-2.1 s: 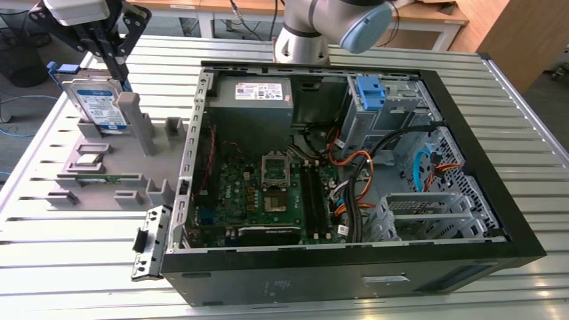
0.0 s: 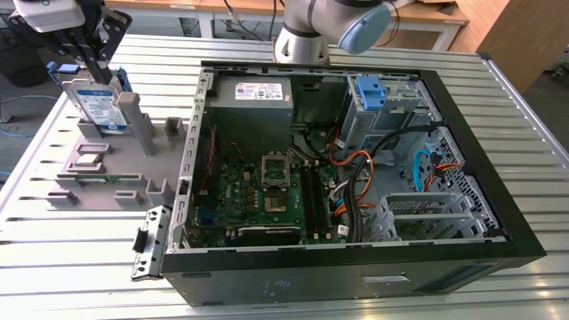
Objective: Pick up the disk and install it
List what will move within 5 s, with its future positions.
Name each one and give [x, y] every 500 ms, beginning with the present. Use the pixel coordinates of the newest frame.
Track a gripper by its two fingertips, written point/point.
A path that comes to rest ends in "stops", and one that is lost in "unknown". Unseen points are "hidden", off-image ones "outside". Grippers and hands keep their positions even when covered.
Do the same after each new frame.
gripper: [108, 86]/[108, 86] [106, 86]/[106, 86] [105, 87]/[104, 87] [103, 87]/[103, 87] [102, 87]/[101, 87] [101, 87]/[100, 87] [100, 87]/[99, 87] [98, 87]/[98, 87] stops

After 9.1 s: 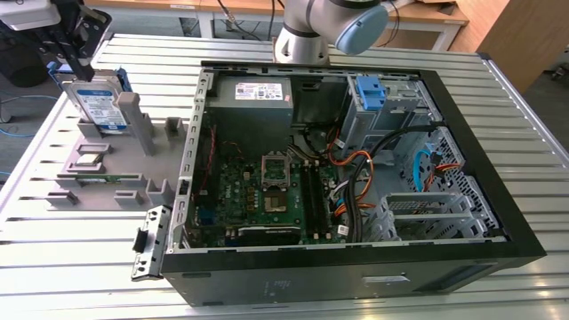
gripper: [90, 83]/[90, 83] [90, 83]/[90, 83] [90, 81]/[90, 81] [89, 79]/[88, 79] [89, 77]/[88, 77] [89, 74]/[89, 74] stops

